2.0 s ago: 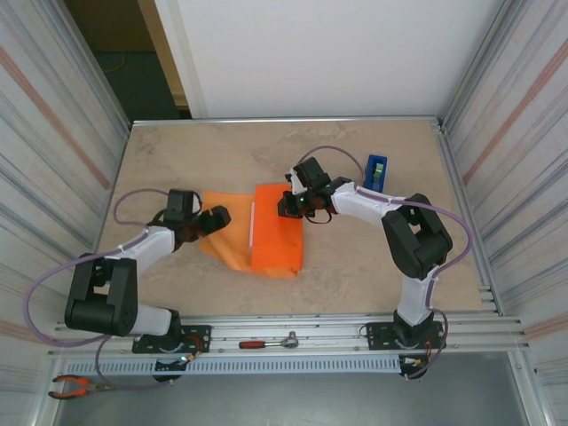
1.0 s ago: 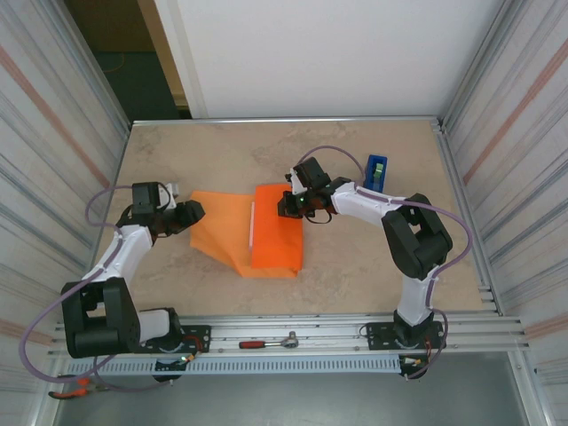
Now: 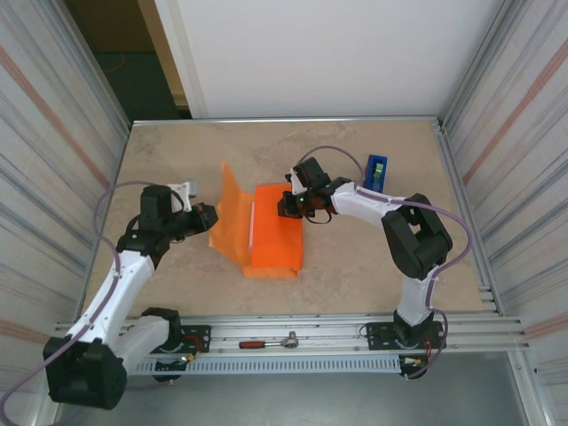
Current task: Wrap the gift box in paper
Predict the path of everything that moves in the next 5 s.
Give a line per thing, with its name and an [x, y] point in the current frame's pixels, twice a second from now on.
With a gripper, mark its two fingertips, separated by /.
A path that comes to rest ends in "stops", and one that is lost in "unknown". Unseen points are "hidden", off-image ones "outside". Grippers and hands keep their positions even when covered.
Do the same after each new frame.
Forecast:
orange wrapping paper: [258, 226] [272, 229] stops
robot's left gripper: [218, 212]/[219, 212] [266, 228]/[266, 228] [287, 230]/[287, 230] [288, 232]/[288, 232] [289, 235]/[289, 235] [289, 235]/[289, 235] [289, 235]/[289, 235] [284, 224]/[298, 225] [235, 219]/[253, 214] [248, 233]/[265, 230] [249, 231]/[265, 229]
robot's right gripper: [279, 213]/[279, 213] [279, 213]/[279, 213] [276, 212]/[276, 212] [275, 213]/[275, 213] [276, 211]/[276, 211] [301, 181]/[316, 188] [282, 209]/[301, 215] [284, 212]/[295, 216] [284, 212]/[294, 215] [284, 212]/[293, 215] [286, 208]/[300, 213]

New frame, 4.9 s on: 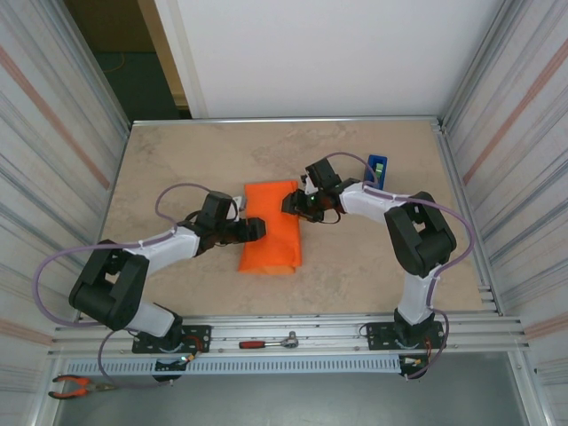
piece of clear tape: [375, 183] [375, 183] [375, 183] [375, 183] [375, 183] [375, 183] [375, 182] [375, 182] [374, 190] [368, 197] [358, 193]
robot's right gripper: [284, 210]/[296, 214] [353, 161]/[363, 173] [384, 174]/[389, 181] [377, 182]/[380, 188] [377, 183]/[379, 187] [376, 181]/[378, 186] [376, 182]/[376, 182] [378, 173]/[378, 173] [374, 190]/[374, 190] [374, 201]/[374, 201] [370, 199]/[370, 199]

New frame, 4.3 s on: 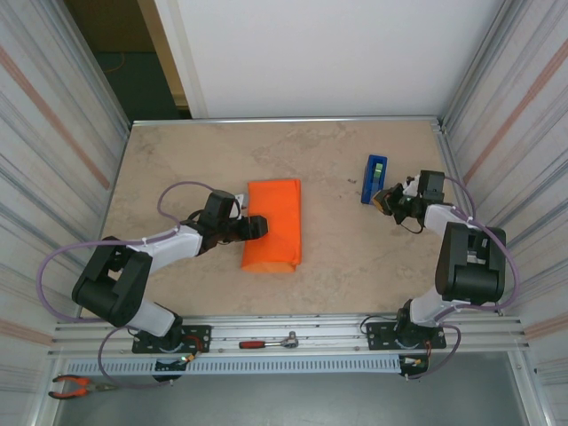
piece of clear tape: [373, 198] [362, 194] [352, 191] [323, 192] [290, 200] [293, 207] stops
robot's right gripper: [373, 198]/[373, 198] [373, 202]/[373, 202] [360, 207]/[360, 207] [309, 179]/[309, 179] [291, 205]/[291, 205] [294, 213]/[294, 213] stops

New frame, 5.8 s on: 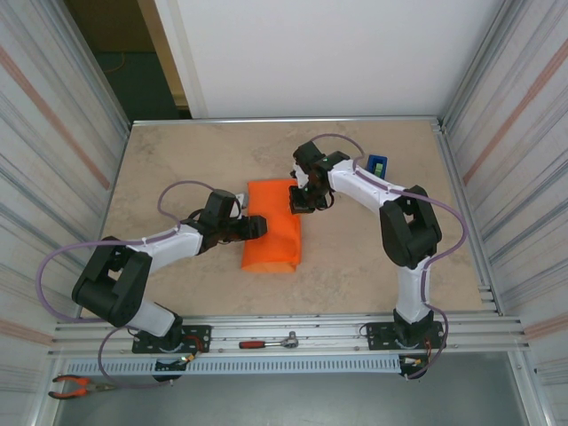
robot's right gripper: [294, 213]/[294, 213] [294, 212]/[296, 212] [293, 211]/[296, 212] [291, 211]/[296, 211] [289, 210]/[297, 211] [288, 210]/[297, 211] [287, 210]/[297, 211] [288, 208]/[298, 211] [296, 205]/[306, 208] [291, 195]/[294, 196] [288, 204]/[289, 204]

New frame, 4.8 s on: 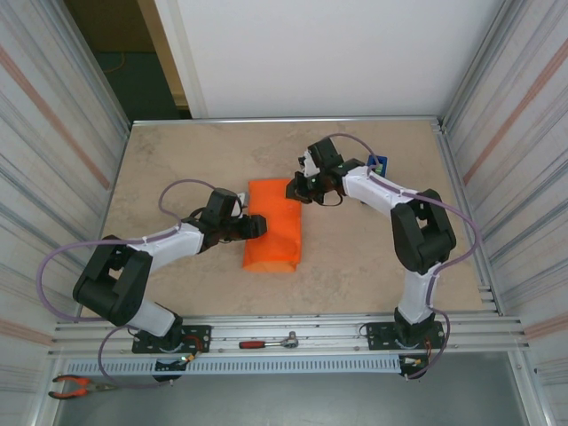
robot's left gripper: [251, 230]/[264, 229] [251, 230]/[264, 229] [251, 230]/[264, 229] [252, 230]/[264, 229] [252, 230]/[264, 229] [252, 229]/[264, 228] [244, 232]/[261, 228] [236, 221]/[256, 217] [228, 254]/[251, 252] [230, 234]/[252, 231] [240, 196]/[261, 189]
robot's right gripper: [286, 196]/[288, 197] [290, 206]/[291, 206] [297, 213]/[298, 213] [306, 213]/[306, 213] [305, 212]/[305, 212] [302, 218]/[302, 218] [300, 220]/[300, 220] [300, 221]/[314, 228] [287, 248]/[306, 251] [299, 227]/[326, 234] [309, 184]/[330, 198]

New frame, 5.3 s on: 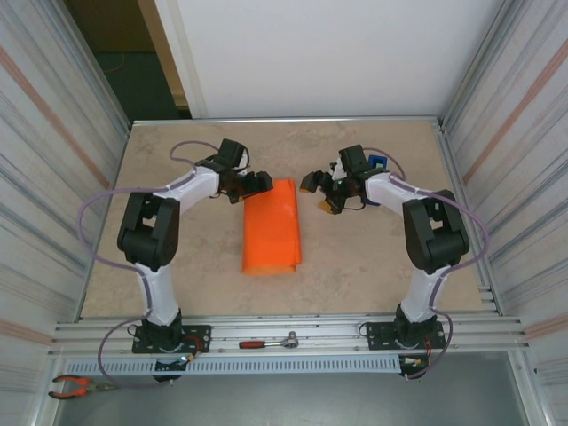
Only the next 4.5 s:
robot's left gripper: [249, 195]/[269, 188] [257, 191]/[277, 183] [238, 203]/[257, 194] [248, 238]/[263, 232] [252, 231]/[270, 224] [245, 225]/[265, 216] [244, 227]/[264, 219] [243, 231]/[263, 222] [241, 234]/[261, 226] [245, 242]/[266, 237]
robot's right gripper: [301, 190]/[317, 204] [283, 184]/[297, 196] [297, 191]/[315, 204] [292, 229]/[306, 236] [292, 217]/[313, 225] [306, 260]/[331, 260] [300, 254]/[326, 254] [312, 254]/[335, 256] [316, 249]/[338, 252] [303, 226]/[326, 231]

